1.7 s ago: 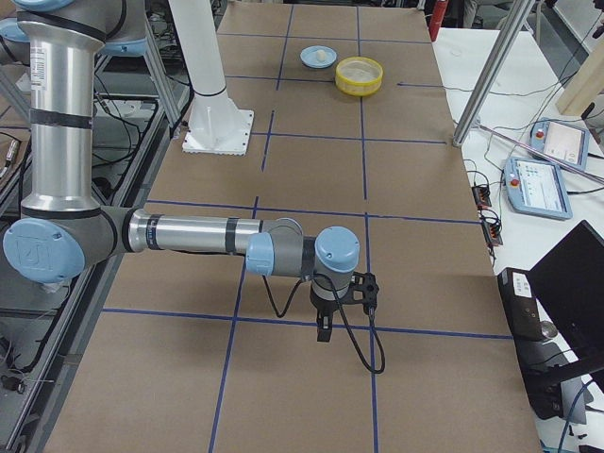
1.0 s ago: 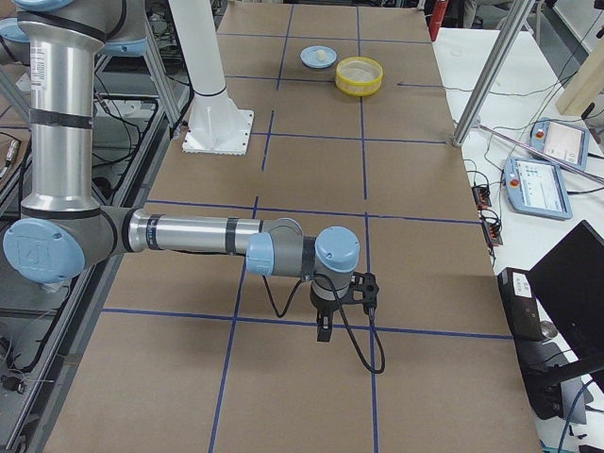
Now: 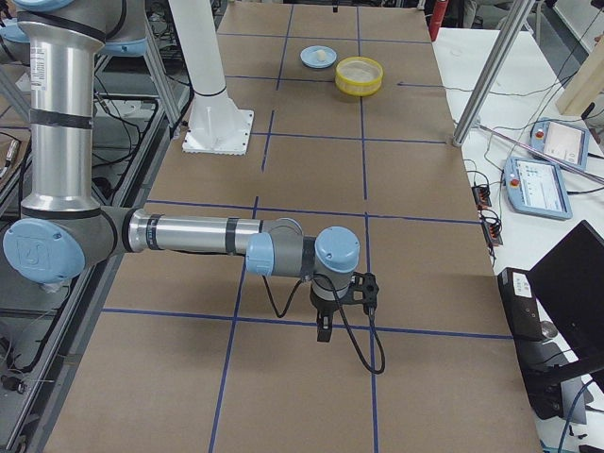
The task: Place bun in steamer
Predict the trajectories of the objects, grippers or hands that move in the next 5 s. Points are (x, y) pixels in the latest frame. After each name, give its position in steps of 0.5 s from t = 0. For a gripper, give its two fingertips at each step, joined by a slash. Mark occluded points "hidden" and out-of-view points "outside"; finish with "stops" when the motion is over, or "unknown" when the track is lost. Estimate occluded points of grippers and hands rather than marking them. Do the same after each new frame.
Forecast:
white bun: (321, 56) (321, 56) (321, 56) (321, 56) (321, 56) (321, 56) (321, 56) (321, 54) (321, 50) (322, 45) (337, 37)
right gripper: (335, 12)/(335, 8) (332, 27)/(332, 22) (328, 41)/(328, 36) (325, 50)/(326, 45) (323, 54)/(324, 50) (321, 58)/(322, 54) (320, 59)/(321, 54) (319, 58)/(320, 53) (320, 53)/(320, 49) (321, 48)/(321, 44) (335, 40)/(336, 36)

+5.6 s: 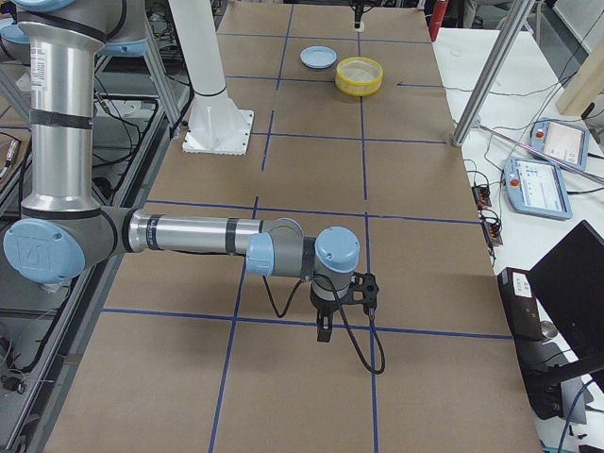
white bun: (359, 26) (358, 41) (357, 56) (356, 71) stops
right gripper: (357, 28)/(358, 25) (356, 43)/(357, 39) (356, 57)/(357, 53) (356, 72)/(357, 68) (356, 72)/(356, 68) (357, 65)/(357, 61) (359, 41)/(359, 36) (361, 24)/(361, 19) outside outside outside

